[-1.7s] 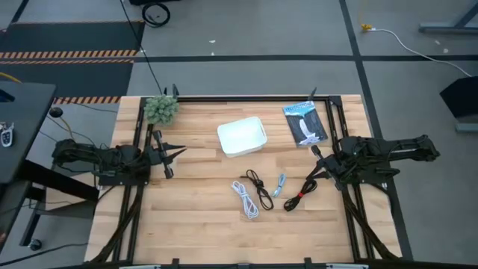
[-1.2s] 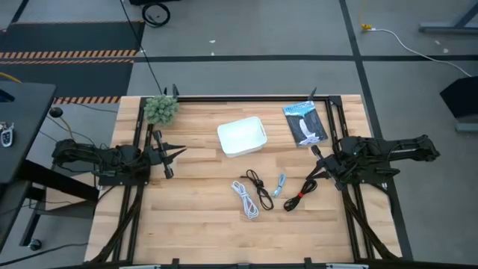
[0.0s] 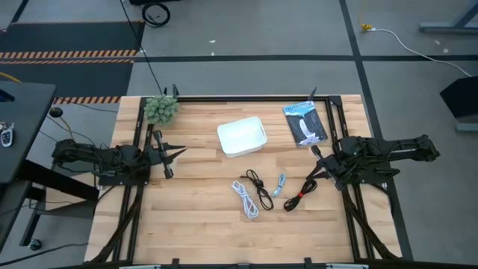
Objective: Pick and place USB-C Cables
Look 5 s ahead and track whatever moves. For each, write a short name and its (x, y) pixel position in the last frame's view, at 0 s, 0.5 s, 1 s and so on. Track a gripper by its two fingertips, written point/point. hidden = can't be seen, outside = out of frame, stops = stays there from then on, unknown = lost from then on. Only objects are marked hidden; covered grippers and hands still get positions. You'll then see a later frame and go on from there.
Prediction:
robot's left gripper: (186, 147)/(186, 149) (185, 150)/(185, 153) (196, 169)/(195, 171) (208, 179)/(207, 182) (220, 187)/(219, 189) (230, 192)/(229, 197) (237, 192)/(235, 200) (241, 188)/(238, 200) (248, 192)/(242, 204) (250, 191)/(242, 201) (247, 191)/(239, 200)

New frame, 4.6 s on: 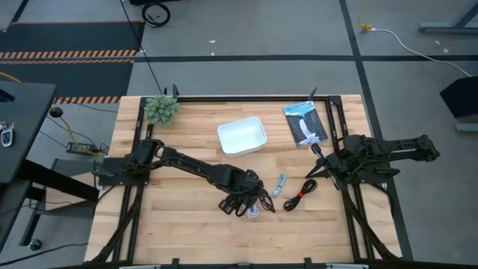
white coiled cable: (246, 200) (246, 200) (248, 198) (249, 194) (249, 181) (249, 167) (249, 144) (245, 128) (243, 130) (240, 133) (242, 136)
robot's left gripper: (249, 191)/(242, 201) (246, 191)/(238, 200) (244, 192)/(240, 198) (239, 191)/(237, 196) (236, 180)/(235, 185) (238, 162)/(237, 167) (240, 145)/(240, 150) (242, 127)/(243, 132) (237, 130)/(238, 134) (237, 133)/(238, 137) (239, 135)/(240, 139)

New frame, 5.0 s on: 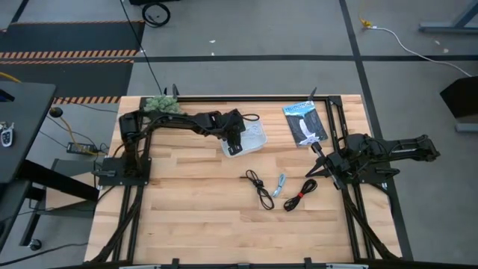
robot's left gripper: (239, 135)/(240, 139) (239, 137)/(240, 141) (238, 136)/(240, 142) (239, 133)/(241, 142) (248, 142)/(249, 152) (257, 160)/(256, 170) (264, 170)/(262, 181) (271, 150)/(270, 159) (271, 136)/(270, 144) (265, 154)/(262, 161) (258, 178)/(252, 185)

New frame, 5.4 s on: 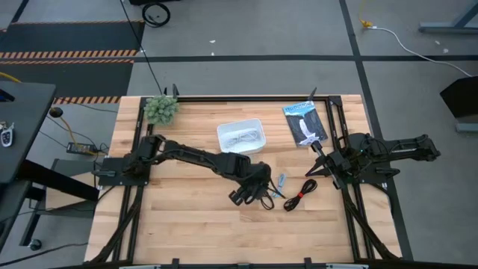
black coiled cable: (259, 189) (259, 189) (259, 189) (259, 188) (260, 187) (263, 186) (265, 174) (258, 152) (249, 131) (243, 131) (243, 134)
small light blue cable: (279, 185) (279, 185) (279, 185) (279, 185) (279, 185) (282, 184) (287, 182) stops
robot's left gripper: (263, 186)/(255, 194) (265, 184)/(258, 192) (264, 180)/(257, 189) (264, 181)/(256, 189) (261, 180)/(255, 186) (261, 179)/(258, 184) (263, 168)/(260, 174) (252, 137)/(251, 143) (244, 126)/(244, 132) (237, 130)/(238, 135) (237, 133)/(237, 138)

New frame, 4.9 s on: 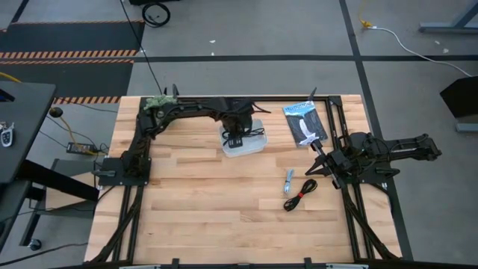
white coiled cable: (243, 139) (243, 139) (243, 139) (242, 139) (238, 139) (233, 140) stops
black coiled cable: (243, 134) (242, 134) (241, 134) (241, 136) (237, 138) (232, 139) (234, 140) (239, 139) (244, 139) stops
white plastic container: (243, 138) (243, 138) (243, 138) (242, 138) (238, 138) (233, 138) stops
robot's left gripper: (238, 132)/(238, 137) (237, 132)/(238, 139) (239, 126)/(240, 136) (240, 129)/(240, 140) (236, 127)/(237, 141) (236, 131)/(232, 146) (235, 126)/(231, 138) (243, 125)/(241, 137) (247, 132)/(247, 139) (239, 138)/(239, 147) (240, 141)/(239, 150)
robot's right gripper: (305, 175)/(305, 175) (305, 175)/(305, 175) (306, 175)/(306, 175) (306, 175)/(306, 175) (306, 175)/(306, 175) (306, 175)/(306, 175) (306, 175)/(306, 175) (306, 175)/(306, 175) (306, 174)/(306, 174) (306, 174)/(306, 174) (307, 161)/(307, 161)

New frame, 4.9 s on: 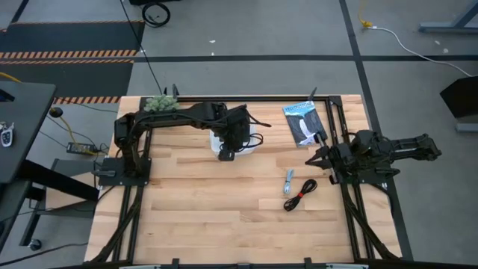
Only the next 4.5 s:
black coiled cable: (242, 143) (245, 142) (245, 140) (245, 139) (239, 141) (240, 141) (239, 141) (235, 142) (232, 143) (230, 143)
robot's left gripper: (240, 141)/(239, 150) (245, 139)/(243, 148) (245, 135)/(244, 144) (245, 135)/(244, 144) (238, 135)/(237, 144) (238, 135)/(237, 145) (234, 129)/(233, 144) (232, 130)/(231, 144) stops
robot's right gripper: (305, 163)/(305, 163) (301, 134)/(301, 134) (274, 136)/(274, 135) (262, 140)/(264, 133) (254, 140)/(256, 131) (255, 138)/(255, 138) (256, 136)/(256, 135) (243, 136)/(243, 135) (245, 142)/(246, 138) (255, 146)/(257, 139)

